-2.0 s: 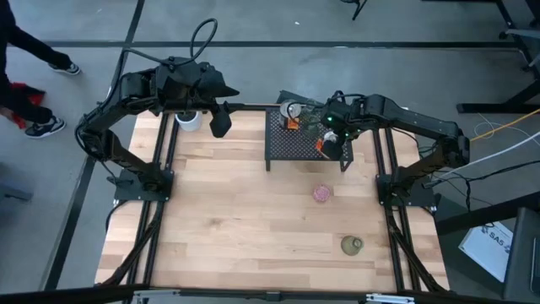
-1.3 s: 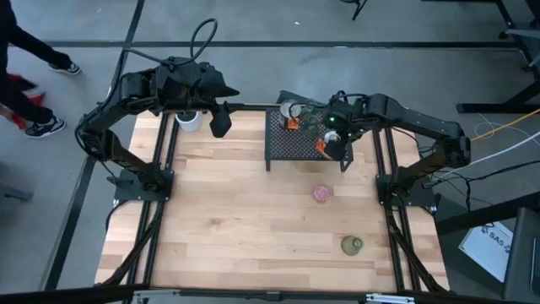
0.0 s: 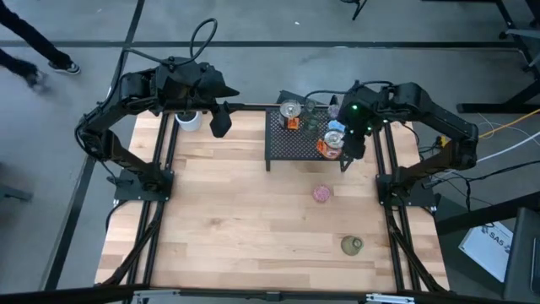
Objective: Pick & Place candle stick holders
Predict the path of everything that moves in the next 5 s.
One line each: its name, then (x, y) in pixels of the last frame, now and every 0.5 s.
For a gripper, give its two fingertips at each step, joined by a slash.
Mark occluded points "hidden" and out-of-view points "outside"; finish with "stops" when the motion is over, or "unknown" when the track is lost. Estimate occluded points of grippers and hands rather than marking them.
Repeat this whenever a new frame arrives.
orange soda can: (331, 145) (331, 145) (331, 145) (331, 145) (328, 145) (323, 144) (320, 144) (314, 144) (302, 143) (295, 141) (290, 140)
robot's right gripper: (342, 140)/(345, 131) (355, 135)/(355, 132) (355, 145)/(356, 144) (352, 139)/(352, 139) (340, 140)/(340, 140) (335, 140)/(335, 140) (338, 143)/(338, 143) (328, 141)/(328, 141) (317, 142)/(317, 142) (308, 139)/(308, 139) (304, 135)/(304, 135)

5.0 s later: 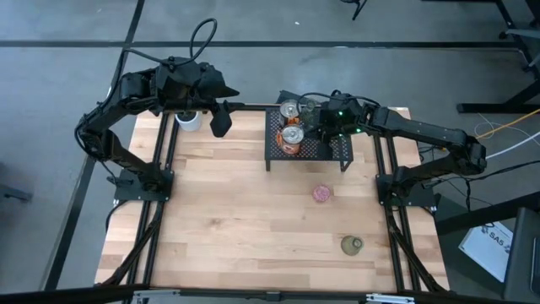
robot's right gripper: (304, 135)/(304, 135) (305, 143)/(305, 143) (296, 144)/(296, 144) (299, 149)/(299, 149) (320, 161)/(320, 161) (330, 167)/(330, 167) (333, 183)/(334, 179) (332, 200)/(333, 188) (328, 205)/(328, 188) (321, 206)/(322, 188) (319, 203)/(322, 186)

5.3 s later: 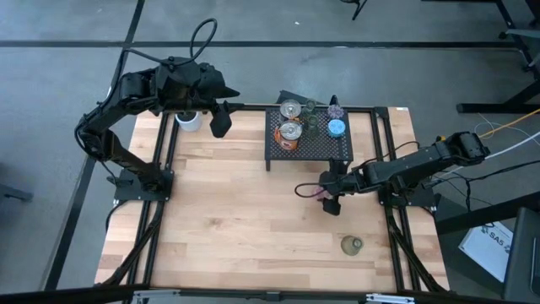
pink glass candle holder: (321, 193) (321, 193) (321, 193) (322, 193) (322, 193) (322, 193) (327, 188) (331, 177) (336, 162) (339, 148) (337, 144)
robot's right gripper: (318, 200)/(322, 181) (318, 203)/(323, 184) (318, 204)/(324, 185) (320, 202)/(324, 187) (319, 202)/(323, 188) (321, 200)/(325, 186) (322, 197)/(327, 183) (328, 186)/(333, 171) (333, 171)/(341, 158) (336, 153)/(347, 144) (332, 149)/(344, 141)

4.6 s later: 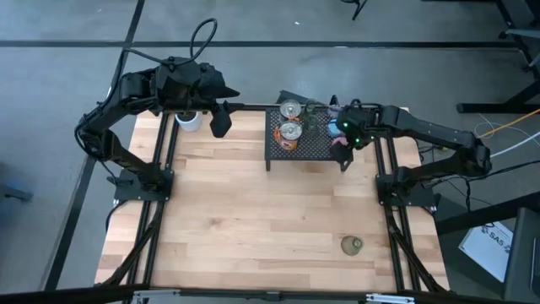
robot's right gripper: (336, 152)/(347, 143) (332, 149)/(344, 141) (332, 146)/(345, 139) (332, 146)/(345, 139) (332, 148)/(346, 141) (331, 149)/(345, 141) (331, 150)/(347, 141) (328, 147)/(344, 137) (329, 144)/(342, 131) (328, 155)/(336, 138) (321, 157)/(326, 138)

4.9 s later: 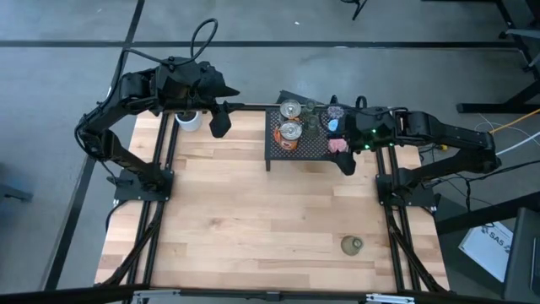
robot's left gripper: (239, 94)/(244, 105) (240, 107)/(243, 117) (238, 128)/(238, 132) stops
robot's right gripper: (322, 157)/(327, 138) (320, 157)/(325, 137) (324, 165)/(326, 145) (344, 195)/(337, 174) (355, 214)/(345, 194) (364, 231)/(354, 210) (366, 253)/(356, 231) (364, 257)/(355, 236) (361, 252)/(354, 232) (362, 254)/(356, 238) (361, 252)/(358, 242)

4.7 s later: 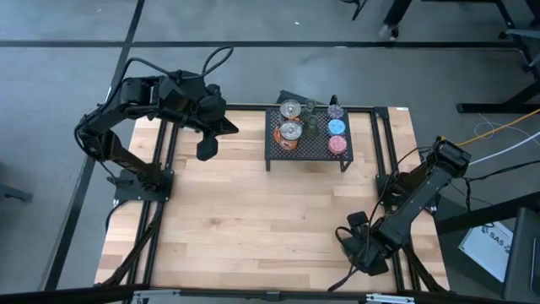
green glass candlestick holder: (352, 246) (349, 230) (346, 213) (338, 193) (328, 171) (316, 156) (314, 151) (312, 147) stops
robot's right gripper: (361, 253)/(357, 240) (364, 248)/(361, 237) (355, 221)/(355, 211) (335, 194)/(337, 184) (329, 159)/(334, 152) (322, 153)/(327, 145) (318, 149)/(324, 142) (316, 146)/(321, 139) (314, 145)/(320, 138) (313, 145)/(319, 137) (312, 143)/(319, 134)

